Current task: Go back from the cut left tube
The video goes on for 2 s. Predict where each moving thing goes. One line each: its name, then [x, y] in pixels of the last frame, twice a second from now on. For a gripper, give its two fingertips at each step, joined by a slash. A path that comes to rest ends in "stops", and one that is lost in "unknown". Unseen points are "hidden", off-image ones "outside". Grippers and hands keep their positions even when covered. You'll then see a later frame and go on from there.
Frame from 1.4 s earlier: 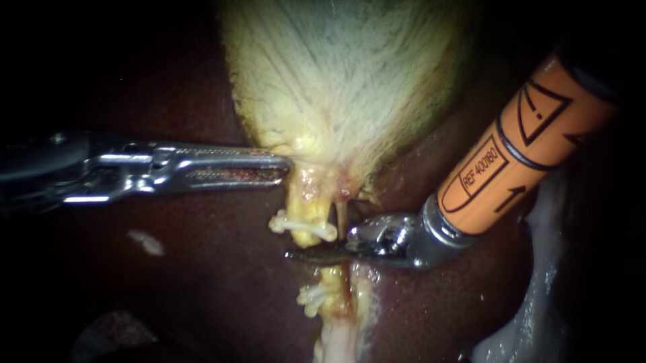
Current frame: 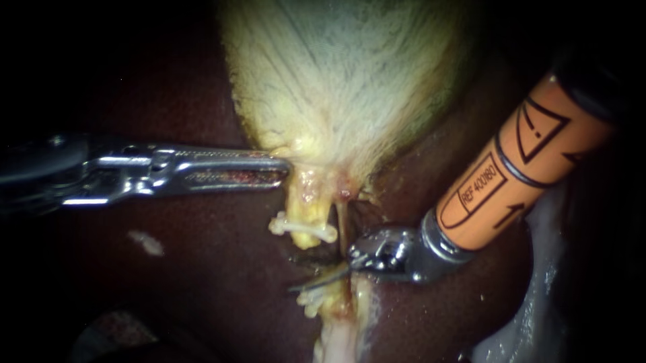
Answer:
left gripper (forceps): [291, 163]/[288, 180] [289, 164]/[285, 181] [292, 167]/[289, 184] [299, 172]/[295, 188] [305, 176]/[301, 192]
right gripper (curved scissors): [289, 288]/[290, 290] [322, 285]/[332, 318] [354, 263]/[366, 311] [384, 230]/[394, 281] [409, 203]/[417, 256]

